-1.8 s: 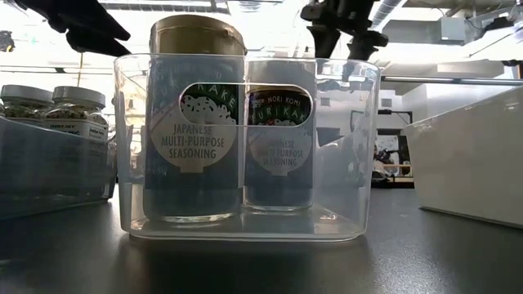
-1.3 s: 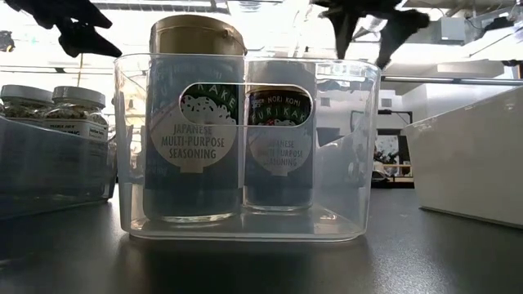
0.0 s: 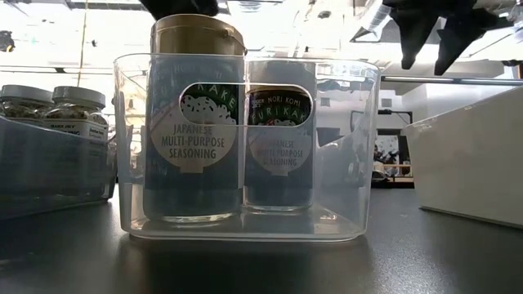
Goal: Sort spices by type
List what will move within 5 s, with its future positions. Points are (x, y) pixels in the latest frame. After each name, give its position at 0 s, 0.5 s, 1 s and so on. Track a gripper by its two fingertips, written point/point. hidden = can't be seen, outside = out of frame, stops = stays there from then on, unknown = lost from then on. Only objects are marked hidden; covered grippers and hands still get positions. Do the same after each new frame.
white-lidded bagel seasoning jar: hidden hidden hidden hidden hidden hidden (264, 47) (258, 33) (214, 29) (141, 23) (100, 17)
robot's left gripper: (215, 72)/(216, 64) (244, 113)/(238, 109) (255, 134)/(243, 135) (260, 148)/(247, 149) (261, 155)/(248, 157) (250, 155)/(241, 155) (259, 90)/(257, 84) (267, 43)/(267, 29) (222, 48)/(221, 31) (148, 28)/(141, 7) (116, 18)/outside
robot's right gripper: (407, 70)/(440, 74) (400, 74)/(436, 78) (395, 74)/(432, 78) (393, 74)/(431, 78) (394, 73)/(431, 78) (393, 73)/(429, 78) (391, 72)/(425, 78) (392, 72)/(423, 77) (391, 72)/(422, 77) (394, 72)/(423, 78) (395, 72)/(424, 78)

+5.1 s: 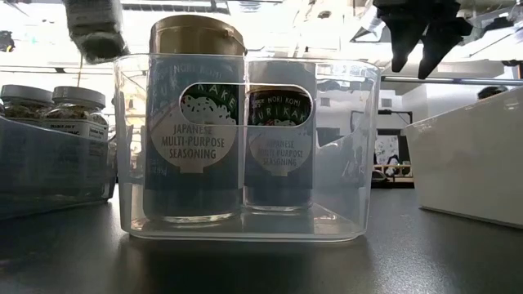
white-lidded bagel seasoning jar: (93, 16) (61, 12) (34, 35) (29, 72) (29, 107) (30, 123) (31, 126) (31, 129) stops
robot's left gripper: (112, 16)/outside (79, 13)/outside (57, 21)/outside (51, 66)/(10, 41) (50, 108)/(13, 93) (46, 125)/(5, 112) (51, 125)/(10, 113) (56, 125)/(12, 114) (56, 125)/(12, 114) (55, 125)/(12, 113) (55, 126)/(5, 112)

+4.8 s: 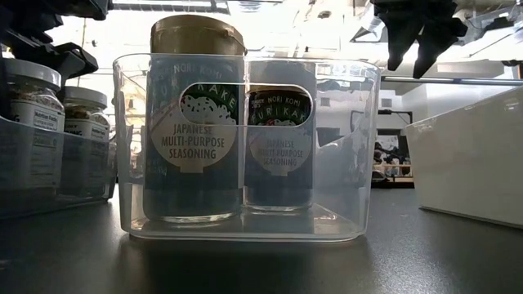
robot's left gripper: (53, 126)/(8, 113) (57, 127)/(1, 113) (63, 112)/(11, 91) (68, 72)/(19, 34) (76, 9)/outside (80, 4)/outside outside outside outside (83, 9)/outside (83, 10)/outside
robot's right gripper: (393, 71)/(418, 78) (393, 71)/(418, 78) (393, 71)/(418, 78) (393, 71)/(418, 78) (395, 70)/(420, 78) (398, 67)/(430, 77) (434, 102)/(477, 96) (481, 131)/(521, 116) (520, 148)/outside outside outside

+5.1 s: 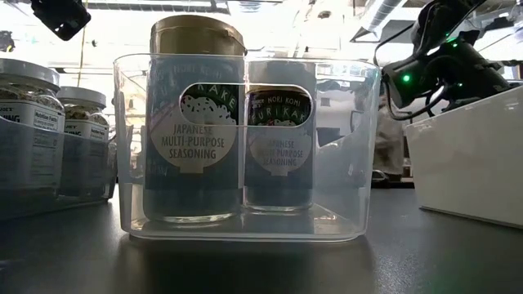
red-labelled spice jar: hidden hidden hidden hidden hidden hidden hidden hidden hidden (434, 63) (439, 11)
robot's left gripper: (83, 10)/outside (83, 12)/outside (83, 14)/outside (82, 14)/outside (83, 15)/outside (86, 16)/outside (86, 16)/outside (86, 16)/outside (86, 16)/outside (86, 16)/outside (99, 20)/outside
robot's right gripper: outside (494, 143)/outside (433, 90)/(457, 90) (475, 131)/(500, 126) (506, 148)/outside outside outside outside outside (459, 79)/(471, 84) outside/(453, 17)

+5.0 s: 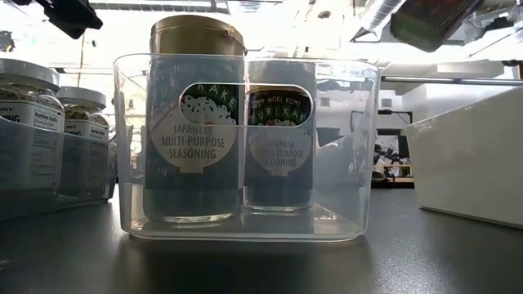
red-labelled spice jar: (439, 11) (502, 10) hidden hidden hidden hidden hidden hidden hidden hidden hidden
robot's left gripper: (99, 20)/outside (107, 27)/(80, 1) (106, 29)/(79, 4) (105, 29)/(79, 4) (105, 31)/(79, 7) (104, 32)/(78, 8) (104, 33)/(78, 9) (102, 38)/(76, 15) stops
robot's right gripper: outside/(453, 17) outside outside outside outside outside outside outside outside outside outside/(497, 42)

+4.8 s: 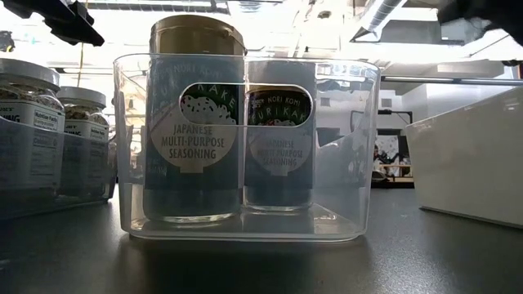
robot's left gripper: (101, 39)/(76, 17) (101, 39)/(76, 16) (112, 31)/(91, 9) (156, 38)/(143, 20) (145, 63)/(141, 52) (138, 84)/(125, 69) stops
robot's right gripper: outside outside/(466, 16) (435, 22)/(415, 44) (392, 39)/(386, 55) (376, 55)/(378, 67) (371, 61)/(377, 71) (365, 76)/(371, 86) (375, 91)/(376, 105) (398, 103)/(391, 118) (427, 77)/(407, 98) (446, 53)/(417, 77)

